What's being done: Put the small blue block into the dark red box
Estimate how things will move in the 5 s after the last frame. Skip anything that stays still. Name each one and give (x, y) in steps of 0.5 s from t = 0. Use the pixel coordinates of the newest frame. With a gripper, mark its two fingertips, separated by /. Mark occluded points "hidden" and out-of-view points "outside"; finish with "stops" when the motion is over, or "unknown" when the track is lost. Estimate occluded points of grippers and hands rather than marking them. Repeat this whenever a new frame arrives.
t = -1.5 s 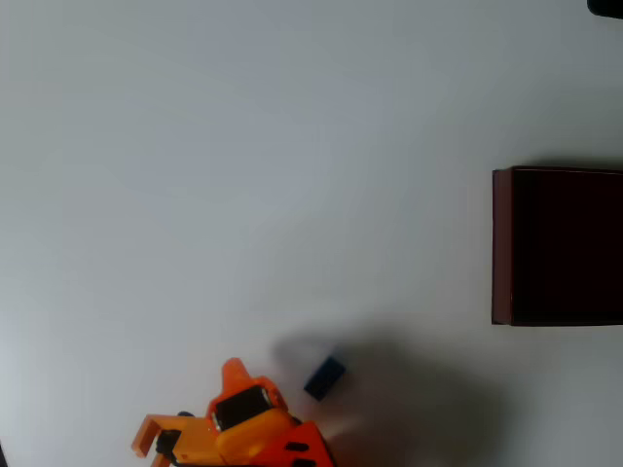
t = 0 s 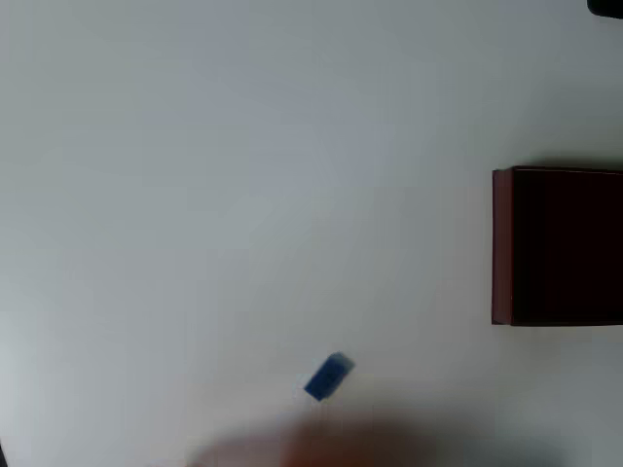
orange robot gripper: outside outside (133, 415)/(144, 411) (176, 352)/(192, 351) (288, 338)/(337, 334) (310, 350)/(362, 364) (311, 359)/(352, 377) (313, 366)/(343, 383) (335, 357)/(361, 371) (368, 337)/(395, 347) (402, 317)/(430, 323)

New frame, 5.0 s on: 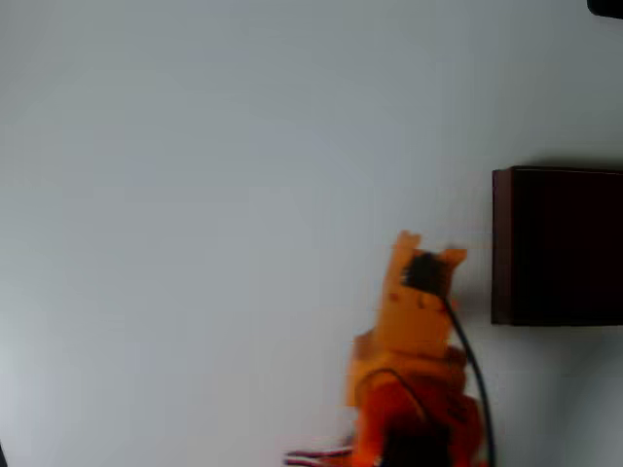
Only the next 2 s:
orange robot gripper: (402, 317)/(430, 323) (454, 286)/(492, 289) (506, 256)/(553, 255) (448, 278)/(481, 271) (316, 335)/(319, 321)

